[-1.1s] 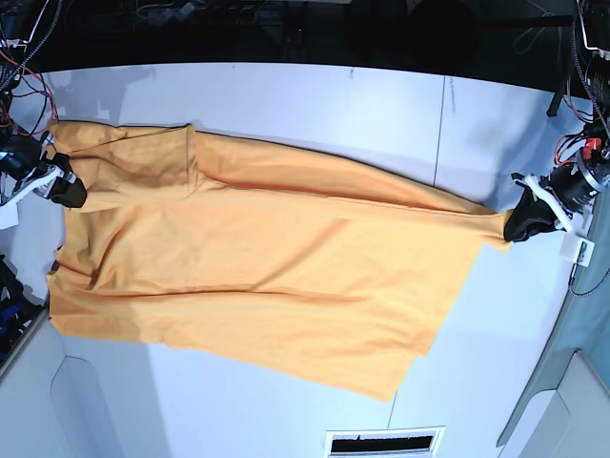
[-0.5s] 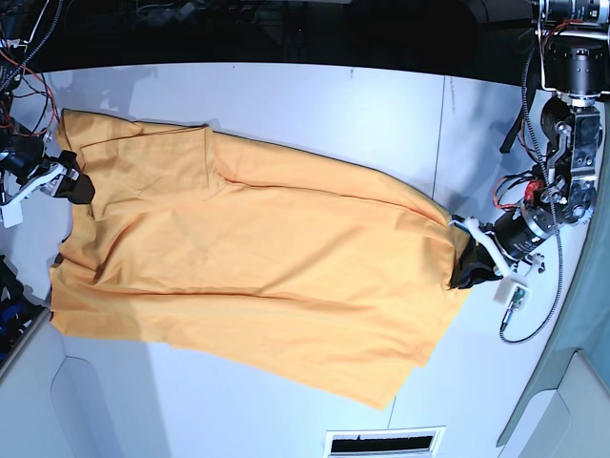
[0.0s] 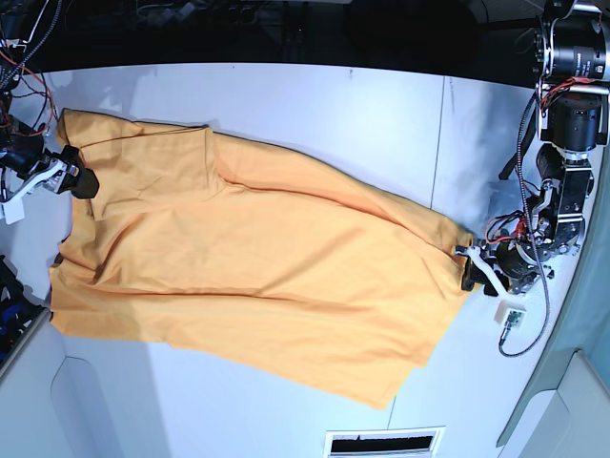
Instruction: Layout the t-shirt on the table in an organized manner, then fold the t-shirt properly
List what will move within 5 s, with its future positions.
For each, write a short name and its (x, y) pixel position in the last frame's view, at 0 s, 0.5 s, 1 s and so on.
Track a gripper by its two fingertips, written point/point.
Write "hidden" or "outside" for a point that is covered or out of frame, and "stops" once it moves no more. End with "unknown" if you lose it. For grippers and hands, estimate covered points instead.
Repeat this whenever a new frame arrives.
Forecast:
orange t-shirt: (255, 256) (255, 256) (256, 256) (257, 257) (257, 256) (259, 232) (263, 215) (262, 210) stops
robot's left gripper: (487, 303)/(463, 298) (488, 268)/(464, 263) (501, 278)/(475, 274) (498, 270)/(472, 268) (460, 255)/(457, 255) (471, 186)/(469, 185) (488, 141)/(486, 140) (490, 130)/(480, 124) (522, 156)/(497, 147) (519, 211)/(493, 202) (508, 237)/(483, 233)
robot's right gripper: (85, 208)/(66, 202) (45, 173)/(28, 162) (104, 169)/(84, 162) (120, 165)/(101, 157) (111, 154)/(109, 153) (74, 152)/(72, 151) (60, 151)/(58, 150) (59, 150)/(57, 149) (45, 168)/(31, 161) (17, 281)/outside (24, 268)/(7, 256)

